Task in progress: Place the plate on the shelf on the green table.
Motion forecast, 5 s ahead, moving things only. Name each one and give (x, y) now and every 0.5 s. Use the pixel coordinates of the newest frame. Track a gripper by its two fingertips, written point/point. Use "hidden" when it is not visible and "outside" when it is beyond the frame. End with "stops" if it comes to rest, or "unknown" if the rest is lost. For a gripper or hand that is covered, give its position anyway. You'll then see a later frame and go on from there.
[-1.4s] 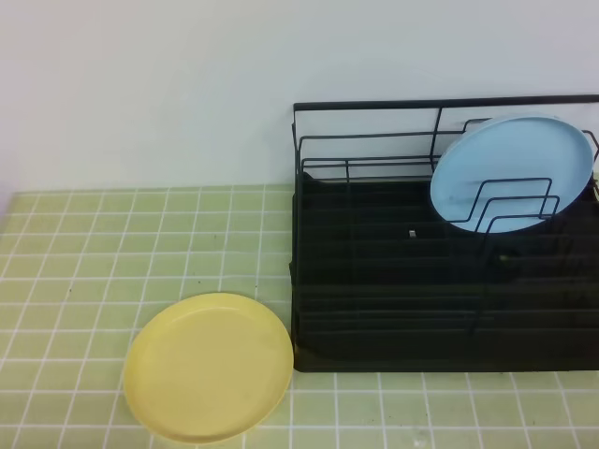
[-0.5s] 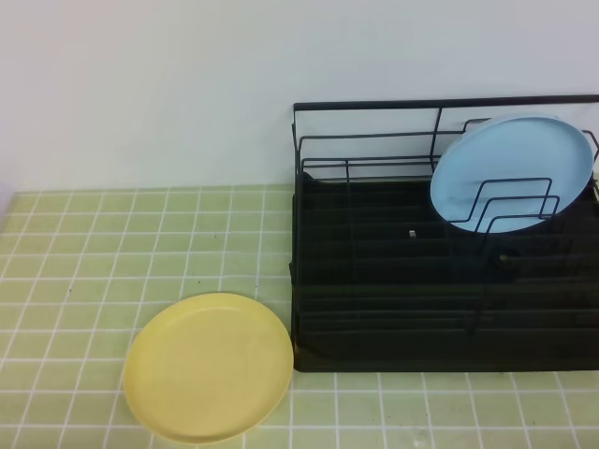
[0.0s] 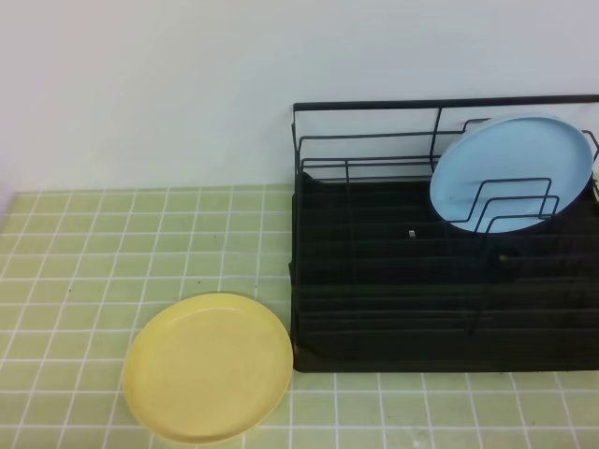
left gripper: outside outside outside outside outside outside (36, 265)/(37, 284) (82, 263)/(82, 295) (147, 293)/(140, 334) (169, 315)/(153, 355) (171, 314)/(151, 354)

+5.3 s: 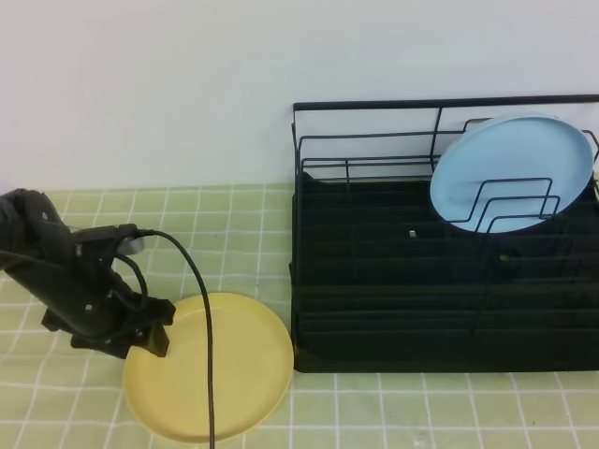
yellow plate: (208, 368) (208, 368) (208, 368) (201, 332) (203, 247) (294, 94) (509, 110) (592, 131) (593, 123) (595, 62) (578, 41)
left gripper: (173, 311)/(163, 354) (170, 310)/(154, 352) (168, 308)/(144, 351) (157, 268)/(132, 308) (143, 184)/(123, 215) (181, 47)/(177, 64) (386, 35)/(378, 57) (476, 37)/(461, 65) (494, 41)/(478, 73) (425, 25)/(387, 79) (348, 5)/(288, 80)

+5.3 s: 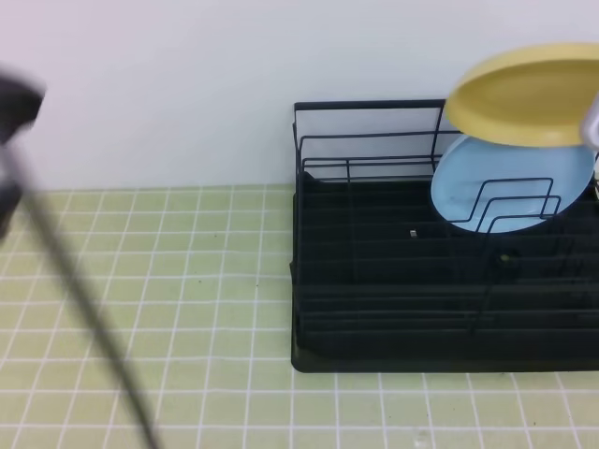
yellow plate: (546, 94) (548, 112) (533, 146) (519, 181) (523, 188) (526, 196) (526, 197) (523, 192) stops
right gripper: outside outside outside (582, 187)/(584, 215) (574, 187)/(578, 219) (567, 187)/(572, 224) (560, 177)/(565, 217) (555, 161)/(558, 204) (548, 147)/(548, 193) (523, 172)/(520, 209) (508, 171)/(501, 211)

